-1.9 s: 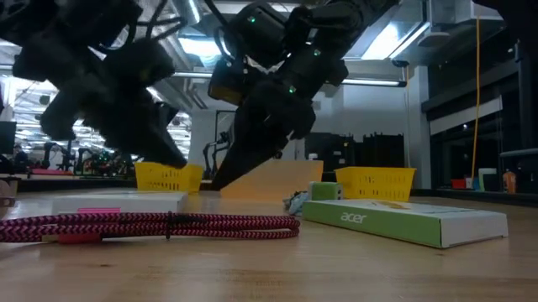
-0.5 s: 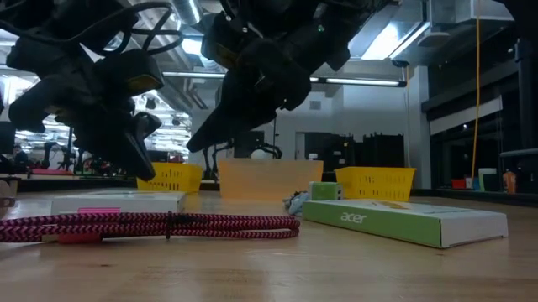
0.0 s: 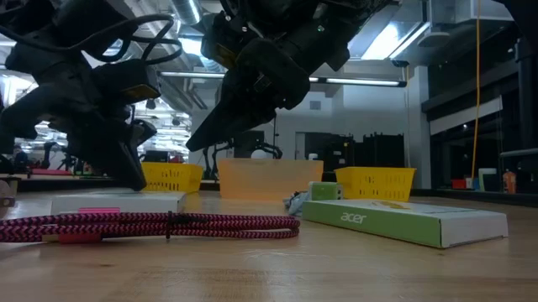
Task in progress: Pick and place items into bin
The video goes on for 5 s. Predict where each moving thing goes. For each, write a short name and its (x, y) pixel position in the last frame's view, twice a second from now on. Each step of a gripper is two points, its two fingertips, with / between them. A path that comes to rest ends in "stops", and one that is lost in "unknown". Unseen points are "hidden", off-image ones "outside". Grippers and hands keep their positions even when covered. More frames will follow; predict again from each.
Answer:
white flat box: (119, 203) (142, 204) (158, 204) (164, 204) (166, 204) (166, 204) (166, 204) (166, 204) (172, 204) (185, 203) (192, 201)
robot's left gripper: (141, 189)/(141, 189) (146, 200)/(146, 200) (147, 204)/(147, 204) (160, 193)/(160, 193) (171, 172)/(171, 172) (164, 180)/(164, 180) (161, 177)/(161, 177) (165, 186)/(165, 186) (160, 192)/(160, 192) (166, 204)/(166, 204) (169, 204)/(169, 204)
robot's right gripper: (190, 144)/(190, 144) (189, 144)/(189, 144) (188, 142)/(188, 142) (189, 144)/(189, 144) (190, 145)/(190, 145) (190, 145)/(190, 145) (190, 144)/(190, 144) (189, 143)/(189, 143) (189, 143)/(189, 143) (190, 146)/(190, 146) (198, 155)/(198, 155)

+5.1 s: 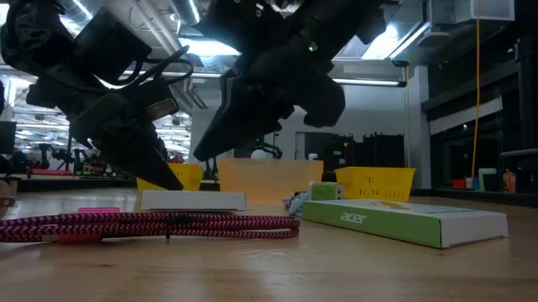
white flat box: (192, 200) (192, 200) (192, 201) (196, 199) (196, 200) (196, 200) (195, 201) (192, 180) (194, 171) (220, 144) (245, 116)
robot's left gripper: (169, 204)/(169, 204) (169, 204)/(169, 204) (169, 205)/(169, 205) (168, 205)/(168, 205) (169, 204)/(169, 204) (169, 204)/(169, 204) (168, 204)/(168, 204) (168, 204)/(168, 204) (168, 204)/(168, 204) (185, 165)/(183, 163) (186, 108)/(185, 107)
robot's right gripper: (199, 154)/(199, 154) (204, 144)/(201, 132) (204, 161)/(205, 139) (211, 184)/(211, 155) (219, 212)/(220, 176) (214, 231)/(210, 197) (220, 219)/(218, 191) (207, 179)/(208, 152) (203, 164)/(204, 151) (224, 157)/(223, 153) (249, 93)/(249, 91)

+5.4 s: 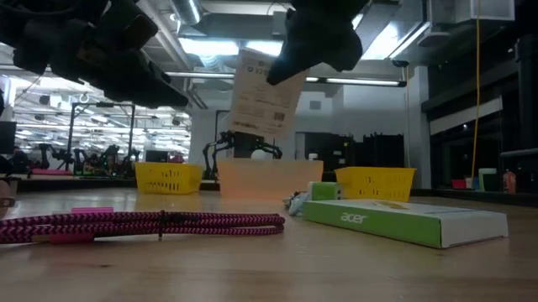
white flat box: (266, 94) (270, 108) (273, 123) (276, 137) (272, 151) (270, 161) (272, 166) (272, 169) hidden hidden hidden
robot's right gripper: (273, 80)/(274, 78) (286, 88)/(287, 87) (284, 113)/(285, 111) (278, 128)/(278, 127) (271, 141)/(271, 140) (270, 153)/(270, 152) (273, 160)/(273, 152) (269, 158)/(269, 147) (269, 140)/(270, 133) (296, 140)/(296, 140) (310, 107)/(310, 107)

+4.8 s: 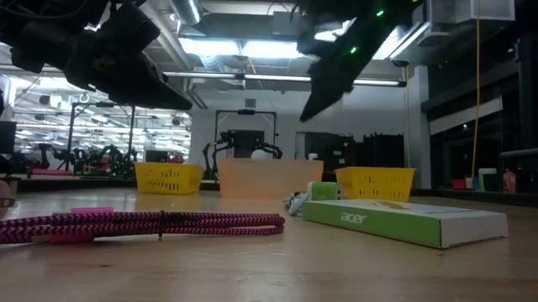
green USB charger: (325, 194) (325, 194) (325, 194) (325, 194) (325, 194) (325, 194) (325, 194) (325, 194) (328, 182) (329, 127) (342, 102)
robot's left gripper: (190, 106)/(190, 106) (187, 111)/(187, 111) (189, 103)/(188, 103) (194, 90)/(193, 90) (193, 93)/(192, 93) (194, 94)/(192, 93) (193, 96)/(192, 96) (193, 97)/(191, 96) (192, 97)/(191, 96) (193, 94)/(192, 93) (194, 92)/(193, 92)
robot's right gripper: (302, 119)/(302, 119) (324, 117)/(324, 118) (333, 124)/(333, 124) (323, 116)/(322, 125) (321, 155)/(325, 162) (317, 185)/(325, 186) (316, 208)/(324, 204) (320, 206)/(323, 205) (324, 200)/(325, 199) (316, 127)/(316, 130) (333, 103)/(332, 107)

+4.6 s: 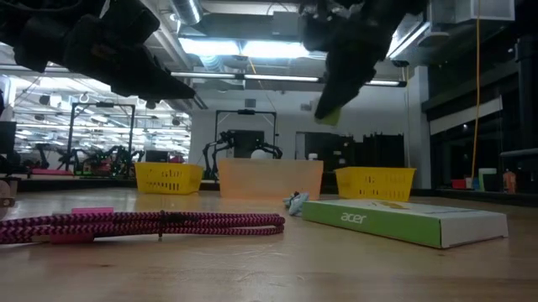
green USB charger: (329, 113) (345, 99) (364, 95) (373, 100) (378, 112) (383, 124) (380, 129) (378, 139) (380, 157) (382, 169) hidden
robot's right gripper: (319, 117)/(319, 120) (336, 97)/(334, 102) (355, 90)/(352, 96) (358, 92)/(358, 97) (364, 106)/(369, 109) (368, 125)/(373, 127) (363, 132)/(369, 133) (367, 141)/(373, 142) (365, 160)/(371, 161) (360, 166)/(367, 167) (351, 159)/(365, 163)

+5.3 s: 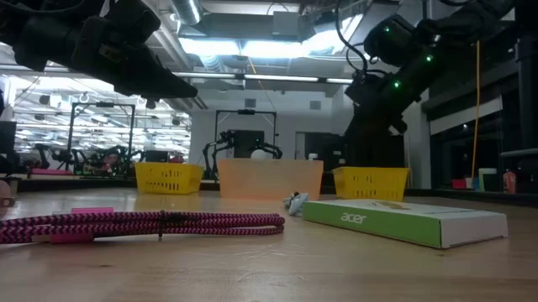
pink braided cable: (138, 226) (138, 226) (138, 226) (138, 226) (138, 226) (138, 226) (138, 225) (137, 224) (136, 222) (138, 220) (155, 167)
robot's left gripper: (196, 92)/(195, 92) (196, 91)/(196, 91) (172, 87)/(172, 87) (166, 66)/(166, 66) (129, 41)/(129, 41) (132, 63)/(127, 58) (175, 82)/(161, 60) (165, 178)/(152, 180) (139, 227)/(124, 237) (118, 228)/(106, 236) (138, 189)/(135, 191)
robot's right gripper: (343, 143)/(349, 146) (320, 112)/(320, 112) (320, 100)/(320, 100) (309, 78)/(309, 78) (307, 86)/(307, 86) (304, 105)/(304, 105) stops

